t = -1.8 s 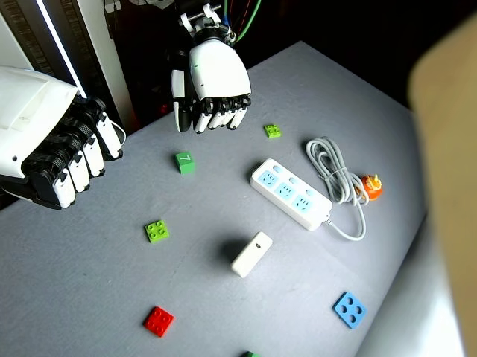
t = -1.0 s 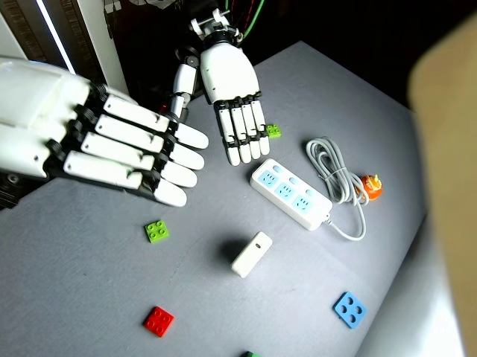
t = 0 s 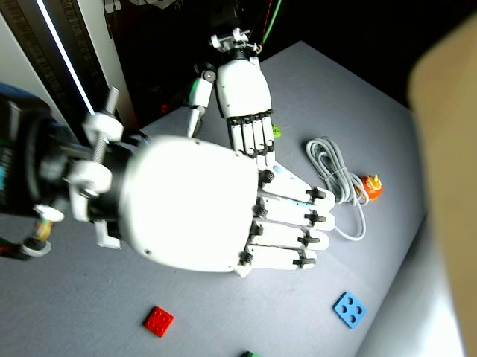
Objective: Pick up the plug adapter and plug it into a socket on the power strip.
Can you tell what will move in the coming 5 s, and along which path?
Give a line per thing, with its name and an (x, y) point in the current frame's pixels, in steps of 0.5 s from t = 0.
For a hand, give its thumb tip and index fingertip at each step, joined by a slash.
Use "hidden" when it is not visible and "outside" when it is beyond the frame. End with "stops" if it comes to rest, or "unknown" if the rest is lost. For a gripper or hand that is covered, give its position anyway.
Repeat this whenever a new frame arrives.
left robot hand: (231, 186)/(332, 201) (232, 205)/(322, 224) (232, 224)/(312, 248) (233, 242)/(302, 271) (241, 241)/(305, 265) (243, 243)/(302, 265) (243, 245)/(296, 266) (244, 245)/(282, 262) (246, 245)/(269, 258) (252, 244)/(273, 256) (259, 241)/(281, 253)
right robot hand: (189, 141)/(241, 175) (197, 145)/(249, 177) (205, 148)/(256, 179) (213, 151)/(263, 181) (211, 151)/(262, 180) stops

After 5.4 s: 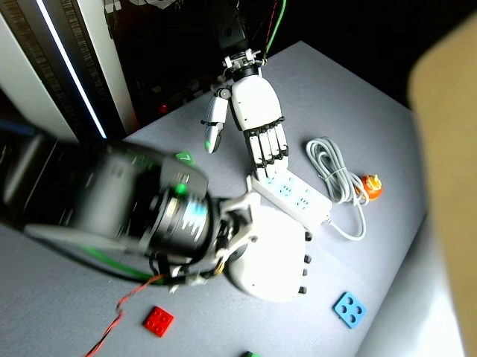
white plug adapter: hidden (281, 242) (312, 210) (308, 202) (309, 202) (307, 201) stops
left robot hand: (265, 239)/(288, 251) (279, 228)/(301, 241) (309, 198)/(329, 209) (306, 191)/(325, 203) (306, 191)/(325, 203) (304, 190)/(323, 201) (303, 189)/(323, 200) (303, 188)/(323, 200) (302, 190)/(322, 201) (301, 189)/(324, 201) (300, 188)/(328, 200)

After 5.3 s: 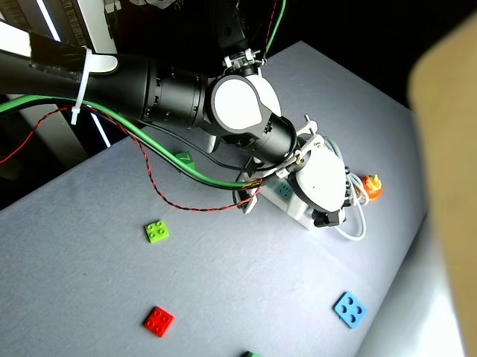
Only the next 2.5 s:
left robot hand: (299, 187)/(331, 199) (299, 180)/(347, 190) (258, 182)/(312, 198) (217, 187)/(264, 201) (193, 188)/(231, 193) (170, 189)/(197, 186)
right robot hand: (210, 152)/(262, 180) (211, 153)/(262, 181) (211, 153)/(262, 183) (212, 146)/(258, 173) (213, 135)/(252, 154) (215, 125)/(247, 135)

